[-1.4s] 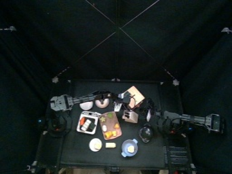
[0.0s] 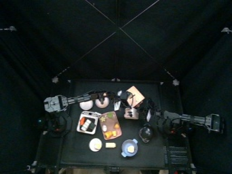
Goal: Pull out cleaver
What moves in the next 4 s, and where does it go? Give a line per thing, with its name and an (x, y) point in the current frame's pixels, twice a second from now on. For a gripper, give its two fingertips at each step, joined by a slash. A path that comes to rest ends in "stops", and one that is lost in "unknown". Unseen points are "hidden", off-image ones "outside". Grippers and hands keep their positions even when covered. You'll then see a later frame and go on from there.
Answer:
toy cleaver: (130, 110) (130, 111) (129, 111) (126, 110) (120, 109) (115, 108) (113, 106) (112, 107) (109, 110)
knife block with black-handled knives: (131, 114) (130, 114) (129, 115) (128, 116) (125, 118) (123, 120) (122, 122) stops
left gripper: (129, 108)/(130, 107) (128, 109)/(130, 107) (128, 109)/(130, 108) (125, 109)/(126, 108) (118, 108)/(119, 107) (111, 108)/(112, 106) (108, 106)/(109, 104) (107, 107)/(108, 105) (105, 110)/(105, 108)
right gripper: (138, 115)/(139, 109) (135, 115)/(137, 109) (133, 115)/(135, 109) (132, 115)/(134, 109) (132, 115)/(134, 110) (132, 115)/(134, 110) (132, 115)/(134, 110) (132, 115)/(134, 110) (128, 116)/(130, 111)

